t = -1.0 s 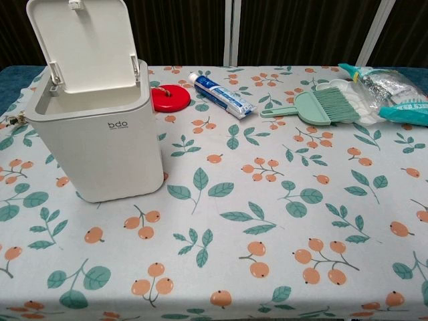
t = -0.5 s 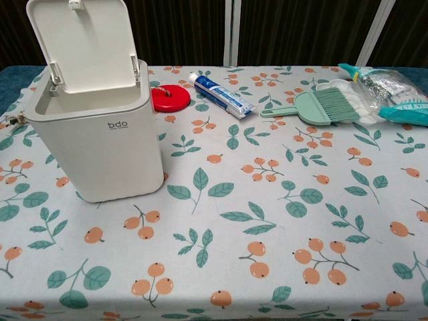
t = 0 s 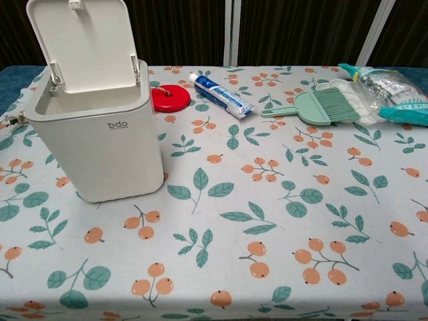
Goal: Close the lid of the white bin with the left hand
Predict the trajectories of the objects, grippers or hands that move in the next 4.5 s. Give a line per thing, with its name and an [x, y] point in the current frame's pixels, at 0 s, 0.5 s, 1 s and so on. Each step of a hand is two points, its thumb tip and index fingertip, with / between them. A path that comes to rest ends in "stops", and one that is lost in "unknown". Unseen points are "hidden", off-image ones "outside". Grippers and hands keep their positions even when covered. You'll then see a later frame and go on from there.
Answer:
white bin lid: [86, 41] [86, 41] [86, 41] [82, 44] [81, 62] [88, 84] [92, 88] stops
left black robot hand: outside outside [0, 60]/[59, 43] [0, 64]/[53, 48] [0, 72]/[57, 63] [0, 90]/[64, 88] [31, 112]/[78, 96] [41, 125]/[80, 96] outside outside

